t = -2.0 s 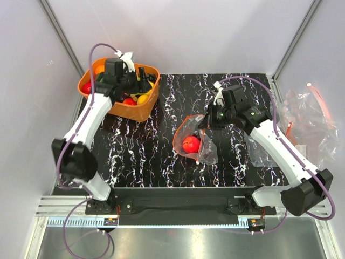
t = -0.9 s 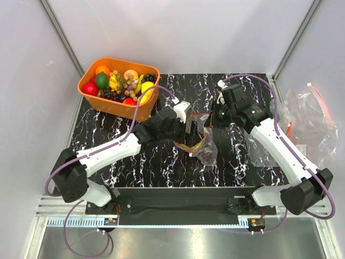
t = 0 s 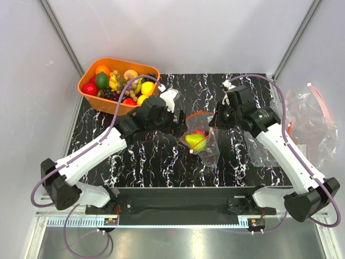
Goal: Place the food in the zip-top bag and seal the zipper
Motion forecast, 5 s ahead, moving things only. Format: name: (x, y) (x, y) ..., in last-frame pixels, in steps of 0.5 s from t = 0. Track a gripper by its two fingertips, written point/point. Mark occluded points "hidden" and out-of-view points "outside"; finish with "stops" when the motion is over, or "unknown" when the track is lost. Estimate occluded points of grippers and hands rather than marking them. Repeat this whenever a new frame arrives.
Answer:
clear zip-top bag with orange zipper: (201, 138) (201, 139) (189, 133) (193, 134) stops
red apple: (198, 138) (198, 138) (188, 136) (197, 135) (202, 130) stops
green pear: (196, 142) (195, 141) (189, 141) (187, 143) (189, 143) stops
dark green avocado: (102, 80) (102, 80) (102, 80) (102, 80) (102, 80) hidden (102, 80) (102, 80) (102, 81) (106, 80) (129, 80)
robot's left gripper: (169, 121)/(186, 128) (177, 132)/(177, 132) (186, 123)/(186, 123) (177, 126)/(177, 126) (176, 124)/(186, 128) (128, 91)/(148, 92) (99, 83)/(116, 74) (93, 79)/(105, 66) (94, 84)/(108, 74) (97, 85)/(108, 79) (120, 79)/(130, 73)
robot's right gripper: (210, 124)/(210, 124) (211, 125)/(211, 125) (209, 130)/(209, 130) (210, 124)/(210, 124) (208, 126)/(208, 126) (212, 127)/(212, 127) (211, 127)/(211, 127) (206, 129)/(206, 129) stops

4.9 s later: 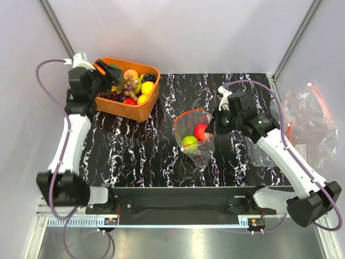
dark green avocado: (114, 73) (188, 109) (190, 135) (201, 149) (205, 151) stops
bunch of black grapes: (149, 78) (149, 78) (149, 78) (149, 78) (149, 78) (149, 78) (149, 78) (148, 78) (148, 76) (164, 85) (184, 102)
robot's left gripper: (111, 78)/(121, 71) (182, 111)/(194, 114) (187, 122)/(204, 128) (163, 103)/(182, 108) (113, 85)/(131, 79) (135, 75)/(148, 72) (140, 79)/(150, 77) (144, 77)/(147, 77) (141, 66)/(143, 66) (160, 74)/(162, 74) (181, 88)/(183, 89)

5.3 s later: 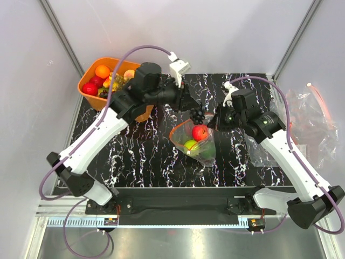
clear zip-top bag with orange zipper: (196, 140) (198, 139) (198, 142) (200, 142) (201, 143) (201, 143) (198, 142) (186, 138) (194, 145) stops
red apple: (200, 133) (204, 135) (205, 136) (206, 137) (205, 137) (205, 137) (203, 136) (190, 136) (199, 140) stops
green pear: (191, 148) (195, 147) (195, 151) (196, 151) (197, 152) (197, 152) (193, 149) (175, 138) (188, 144) stops
dark green avocado: (207, 152) (209, 152) (209, 152) (211, 153) (212, 154) (212, 154) (208, 153) (188, 147) hidden hidden hidden
bunch of black grapes: (197, 114) (202, 127) (192, 138) (197, 140) (198, 142) (198, 142) (195, 142) (186, 143) (201, 150) stops
robot's left gripper: (197, 102)/(199, 104) (200, 117)/(202, 119) (194, 123)/(201, 135) (179, 108)/(193, 121) (156, 129)/(173, 135) (172, 130)/(181, 132) (181, 133)/(181, 133) (198, 125)/(198, 125) (196, 130)/(196, 130) (193, 128)/(193, 128) (193, 127)/(193, 127)
robot's right gripper: (209, 125)/(209, 125) (210, 125)/(210, 125) (210, 126)/(210, 126) (212, 126)/(212, 126) (213, 129)/(213, 129) (213, 129)/(213, 129) (212, 130)/(212, 130) (199, 131)/(200, 131) (197, 134)/(204, 136) (197, 140)/(205, 140) (188, 145)/(194, 144)

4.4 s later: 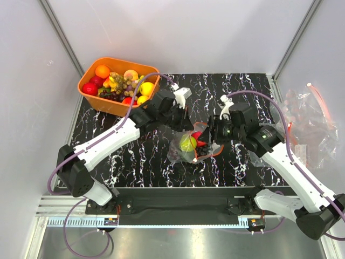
clear zip-top bag with orange zipper: (194, 144) (194, 144) (193, 144) (191, 142) (192, 138) (192, 137) (191, 136) (188, 134) (184, 133) (180, 135) (180, 137)
red apple: (198, 139) (197, 139) (196, 139) (196, 140) (196, 138) (195, 137) (194, 137) (193, 136) (192, 135) (191, 136) (190, 137)
green pear: (188, 144) (187, 143) (185, 143) (182, 140) (178, 137) (177, 134) (177, 133) (177, 131) (176, 130) (173, 131) (171, 134)
dark green avocado: hidden hidden hidden (185, 153) (182, 151) (180, 149) (179, 148) (175, 146) (172, 145) (171, 147) (169, 149)
bunch of black grapes: (202, 149) (201, 149) (200, 149) (196, 148) (192, 146) (189, 144) (188, 143) (185, 139) (182, 138) (181, 140) (179, 141)
robot's left gripper: (193, 128)/(193, 128) (193, 127)/(193, 127) (192, 125)/(192, 125) (164, 127)/(177, 138) (166, 138)/(176, 152) (172, 132)/(180, 145) (178, 137)/(179, 139) (176, 136)/(176, 136) (165, 132)/(165, 132) stops
robot's right gripper: (199, 139)/(206, 139) (188, 145)/(195, 144) (191, 145)/(191, 145) (189, 136)/(189, 136) (182, 127)/(182, 127) (180, 123)/(180, 123) (178, 122)/(178, 122) (181, 124)/(188, 123) (185, 125)/(190, 115) (173, 134)/(173, 123) (167, 134)/(166, 126)

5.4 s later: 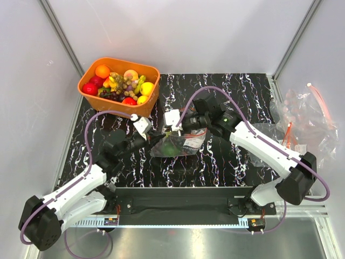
clear zip-top bag with orange zipper: (180, 137) (180, 139) (177, 142) (171, 145) (168, 146) (168, 146) (172, 144) (180, 145) (179, 153) (182, 171) (183, 183)
red apple: (190, 138) (188, 141) (186, 146) (182, 152) (181, 156) (183, 158) (185, 156) (194, 154) (194, 157) (195, 166) (195, 172)
green pear: (170, 135) (169, 137) (168, 139) (166, 140) (167, 141) (170, 143) (173, 143) (175, 142) (174, 150) (178, 165) (181, 175)
dark green avocado: (170, 149) (169, 151) (166, 153) (160, 153) (156, 154) (156, 154) (158, 152) (169, 155) (168, 161) (167, 172) (166, 179)
bunch of black grapes: (178, 141) (177, 142) (174, 144) (168, 145) (164, 145) (162, 145) (164, 143) (174, 144) (172, 146) hidden hidden
robot's left gripper: (165, 133)/(165, 133) (161, 128)/(168, 138) (167, 133)/(167, 133) (162, 133)/(162, 133) (146, 127)/(146, 127) (143, 127)/(143, 127) (145, 125)/(145, 125) (161, 130)/(161, 130) (154, 125)/(166, 135) (173, 133)/(183, 151) (184, 180)/(186, 206)
robot's right gripper: (165, 129)/(165, 129) (164, 129)/(164, 129) (164, 132)/(164, 132) (164, 132)/(164, 132) (173, 131)/(173, 131) (188, 137)/(188, 137) (204, 139)/(204, 139) (208, 135)/(220, 124) (192, 129)/(209, 121) (200, 125)/(218, 124) (214, 127)/(231, 132)

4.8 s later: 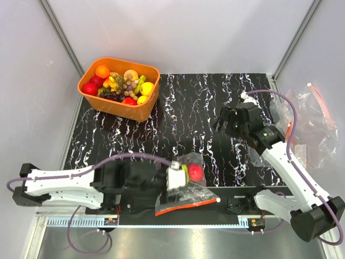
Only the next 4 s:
clear zip-top bag with orange zipper: (183, 183) (183, 182) (183, 180) (181, 176) (179, 169) (174, 144) (158, 127) (154, 123) (154, 123)
red apple: (195, 172) (195, 172) (195, 172) (195, 173) (194, 171) (188, 147) (172, 123) (167, 119) (167, 119)
green pear: (181, 175) (181, 175) (180, 174) (179, 172) (175, 164) (172, 145) (157, 126) (153, 122) (153, 122)
dark green avocado: (166, 179) (166, 179) (166, 178) (167, 178) hidden (163, 157) (152, 142) (149, 137) (149, 137)
bunch of black grapes: hidden (168, 165) (168, 164) (168, 164) hidden (176, 152) (164, 133) (160, 129) (160, 128)
robot's left gripper: (182, 169)/(184, 194) (190, 192)/(194, 215) (185, 192)/(188, 201) (183, 194)/(183, 194) (176, 170)/(176, 170) (167, 131)/(167, 131) (143, 109)/(143, 109) (124, 109)/(144, 109) (119, 132)/(137, 133)
robot's right gripper: (215, 126)/(232, 130) (215, 127)/(231, 132) (217, 127)/(233, 132) (216, 127)/(233, 132) (216, 127)/(232, 132) (216, 126)/(232, 131) (213, 126)/(229, 131) (217, 125)/(233, 129) (224, 128)/(240, 132)

